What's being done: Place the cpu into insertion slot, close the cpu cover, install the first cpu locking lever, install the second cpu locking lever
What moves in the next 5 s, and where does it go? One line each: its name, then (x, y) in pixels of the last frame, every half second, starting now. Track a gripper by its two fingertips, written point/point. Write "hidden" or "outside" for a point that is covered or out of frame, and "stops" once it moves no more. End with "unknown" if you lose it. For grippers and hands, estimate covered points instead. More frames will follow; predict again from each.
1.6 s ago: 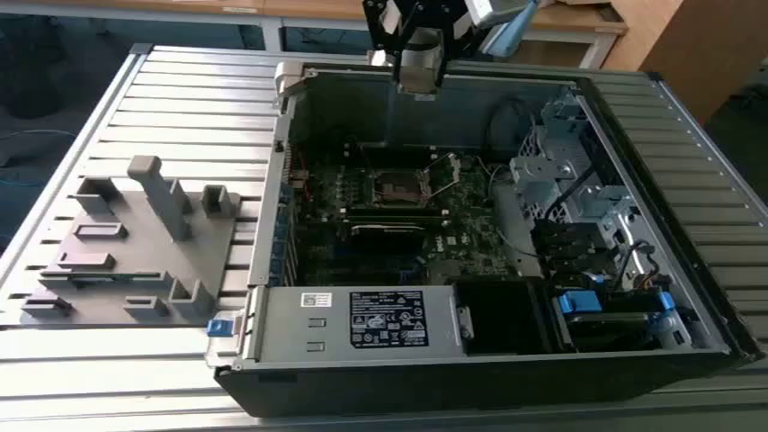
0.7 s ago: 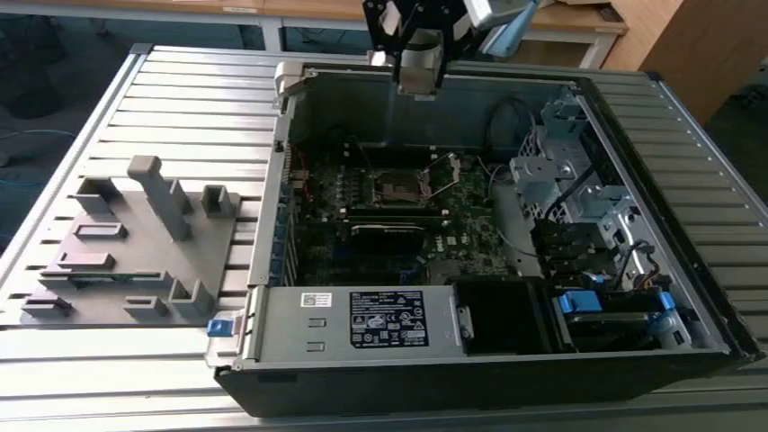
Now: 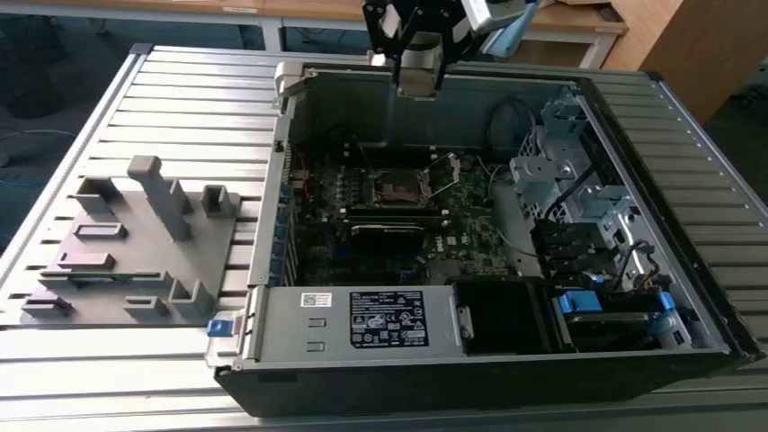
square silver CPU: (416, 83) (416, 84) (416, 86) (416, 88) (415, 89) (415, 92) (415, 94) (414, 98) (414, 101) (414, 104) (413, 107)
gripper: (433, 88)/(397, 86) (433, 89)/(397, 88) (432, 90)/(397, 88) (432, 92)/(397, 90) (432, 94)/(396, 92) (432, 96)/(396, 94) (431, 98)/(396, 97) (430, 101)/(396, 99) (430, 104)/(395, 102) stops

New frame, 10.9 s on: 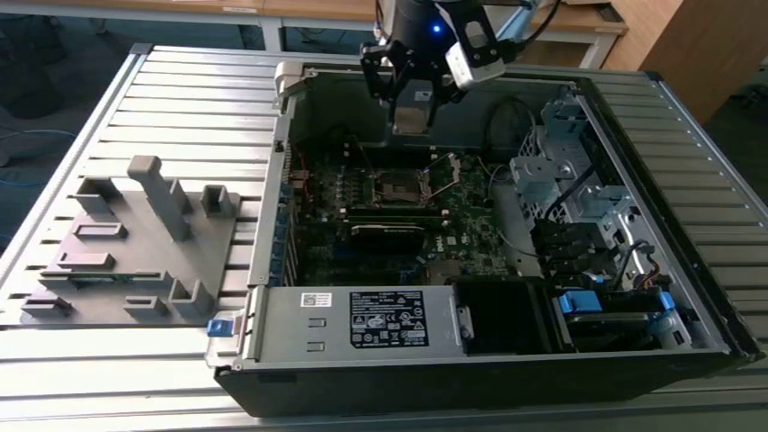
square silver CPU: (410, 120) (410, 124) (409, 128) (408, 132) stops
gripper: (426, 124)/(393, 122) (425, 128)/(393, 126) (424, 132)/(392, 131) (424, 136)/(392, 135) stops

